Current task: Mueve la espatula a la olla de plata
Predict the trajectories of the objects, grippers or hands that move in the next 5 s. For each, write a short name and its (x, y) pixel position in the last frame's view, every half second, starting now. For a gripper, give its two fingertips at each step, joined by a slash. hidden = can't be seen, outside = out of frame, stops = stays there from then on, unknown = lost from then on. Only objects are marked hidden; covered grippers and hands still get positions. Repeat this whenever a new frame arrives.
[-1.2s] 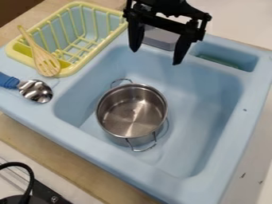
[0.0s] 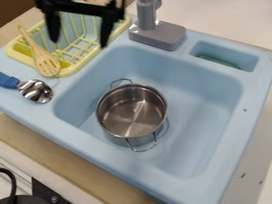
wooden slotted spatula: (41, 55) (41, 55) (41, 55) (41, 55) (39, 54) (37, 54) (35, 54) (38, 54) (56, 49) (60, 37) (80, 48)
black robot gripper: (54, 42)/(103, 47) (10, 38)/(55, 34) (0, 35)/(35, 24) (11, 36)/(47, 23) (20, 40)/(55, 27) (28, 44)/(63, 32) (33, 46)/(67, 36) (35, 46)/(63, 40) (43, 45)/(54, 42) (43, 31)/(55, 27) (67, 36)/(79, 34)

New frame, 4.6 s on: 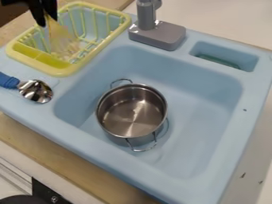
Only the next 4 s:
wooden slotted spatula: (60, 34) (85, 51) (119, 93) (142, 99) (152, 107) (150, 114) (148, 121) (146, 125) (144, 126)
black robot gripper: (43, 27)/(55, 23) (73, 39)/(86, 36) (113, 72)/(127, 72) (130, 80)/(143, 78) (135, 88)/(146, 85) (133, 95)/(145, 92) (131, 102)/(144, 99) (124, 106)/(146, 100) (112, 109)/(150, 99)

